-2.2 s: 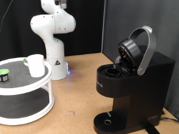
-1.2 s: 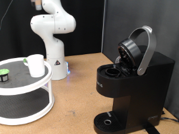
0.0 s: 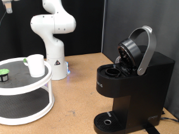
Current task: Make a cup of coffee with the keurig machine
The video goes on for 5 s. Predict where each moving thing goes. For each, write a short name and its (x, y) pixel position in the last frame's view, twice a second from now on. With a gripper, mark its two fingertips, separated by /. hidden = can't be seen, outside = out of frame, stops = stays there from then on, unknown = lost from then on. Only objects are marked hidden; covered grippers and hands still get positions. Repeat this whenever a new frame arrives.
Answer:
robot gripper: (10, 12)/(7, 8) (3, 25)/(1, 20) (3, 31)/(0, 26) (3, 41)/(0, 36) (2, 52)/(0, 47) (3, 57)/(0, 52) (4, 63)/(0, 58) (7, 68)/(0, 63) (8, 71)/(0, 67) (8, 73)/(0, 70) (7, 74)/(0, 71)

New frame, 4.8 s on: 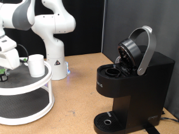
black coffee pod with green top: (3, 75) (2, 74) (0, 61) (8, 57) (19, 53) (28, 49) (42, 43) (50, 35) (66, 30) (80, 28) (90, 30)
robot gripper: (8, 75)/(0, 72) (6, 74)/(0, 71) (2, 60)/(0, 58) (10, 55)/(5, 54) (20, 51)/(15, 51) (29, 48)/(24, 47) (43, 42)/(38, 41) (51, 35)/(46, 34) (67, 30)/(62, 29) (81, 27)/(76, 27) (91, 29)/(86, 29)

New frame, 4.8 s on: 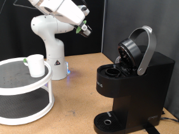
black coffee pod with green top: (84, 30) (97, 31) (103, 32) (100, 46) (104, 54) (109, 61) (112, 65) (112, 67) (111, 68) (111, 70) (112, 71)
robot gripper: (86, 29)/(81, 28) (99, 30)/(94, 29) (105, 31)/(100, 30) (102, 46)/(97, 44) (107, 55)/(102, 52) (112, 62)/(107, 59) (115, 66)/(110, 62) (115, 67)/(110, 64) (115, 69)/(109, 65) (114, 71)/(109, 67) (117, 71)/(108, 65)

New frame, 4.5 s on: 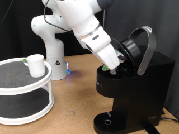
black coffee pod with green top: (111, 70) (112, 71) (113, 73) stops
robot gripper: (114, 71)/(109, 67) (117, 71)/(108, 65) (119, 70)/(108, 64) (116, 66)/(105, 60) (109, 55)/(98, 50) (104, 46)/(94, 43) (107, 27)/(96, 26) (114, 19)/(102, 18) (127, 16)/(112, 15) (141, 13)/(125, 12) (150, 9)/(133, 7)

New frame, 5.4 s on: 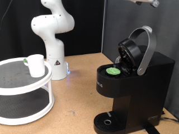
keurig lid with silver handle: (136, 51) (136, 51) (136, 51) (136, 51) (136, 51) (136, 51) (133, 51) (128, 53) (125, 57) (122, 60) (121, 63)
robot gripper: (157, 6)/(140, 4) (166, 14)/(149, 11) (162, 19)/(154, 17) (158, 24)/(155, 23) (155, 28)/(153, 27) (150, 28)/(148, 27) (140, 27)/(138, 26) (131, 29)/(129, 28) (119, 36)/(117, 35) (109, 45)/(107, 44) (103, 53)/(101, 52)

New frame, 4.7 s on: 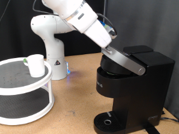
keurig lid with silver handle: (121, 62) (121, 64) (120, 65) (120, 66) stops
robot gripper: (106, 48)/(104, 47) (102, 56)/(100, 55) (100, 60)/(98, 59) (99, 66)/(97, 65) (99, 68)/(97, 68) (100, 68)/(98, 67) (99, 61)/(97, 60) (97, 53)/(95, 52) (90, 50)/(89, 48) (83, 47)/(83, 45) (75, 45)/(77, 42)

